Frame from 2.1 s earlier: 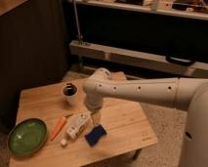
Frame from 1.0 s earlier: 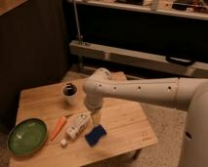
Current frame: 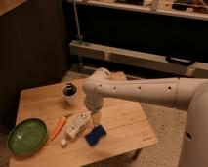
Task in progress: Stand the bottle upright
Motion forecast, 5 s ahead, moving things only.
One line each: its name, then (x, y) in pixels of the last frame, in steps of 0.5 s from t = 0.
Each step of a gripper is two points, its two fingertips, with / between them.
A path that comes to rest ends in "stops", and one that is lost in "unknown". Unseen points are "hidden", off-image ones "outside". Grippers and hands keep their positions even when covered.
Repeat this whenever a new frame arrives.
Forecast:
robot's right gripper: (93, 125)/(83, 105) (93, 125)/(83, 105) (91, 126)/(79, 106) (82, 130)/(66, 111) (73, 135)/(55, 118) (75, 141)/(57, 126) (74, 146)/(55, 130) (70, 151)/(51, 136) (68, 152)/(48, 139) (68, 154)/(48, 140) (69, 154)/(50, 140)

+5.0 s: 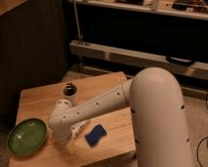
small white bottle: (76, 128) (76, 128) (77, 128) (77, 128) (76, 127) (75, 125) (75, 123) (74, 121) (76, 122) (77, 124) (79, 124)
robot's right gripper: (69, 154)/(50, 140) (67, 152)/(54, 142) (68, 151)/(54, 141) (65, 148)/(56, 142) (64, 148)/(56, 142) (62, 142)/(57, 137) (63, 134)/(60, 131) (64, 129)/(61, 126) (67, 129)/(63, 125) (68, 128)/(65, 125) (70, 127)/(66, 124)

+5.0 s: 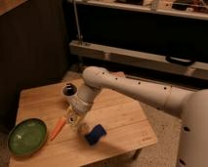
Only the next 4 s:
small white bottle: (79, 124) (78, 123) (77, 122) (77, 122) (77, 121) (76, 120) (77, 119) stops
robot's right gripper: (70, 127)/(66, 124) (69, 126)/(66, 122) (71, 127)/(63, 120) (71, 127)/(63, 120) (71, 127)/(64, 120) (72, 124)/(64, 117) (75, 125)/(62, 114) (78, 126)/(61, 111) (81, 121)/(63, 105)

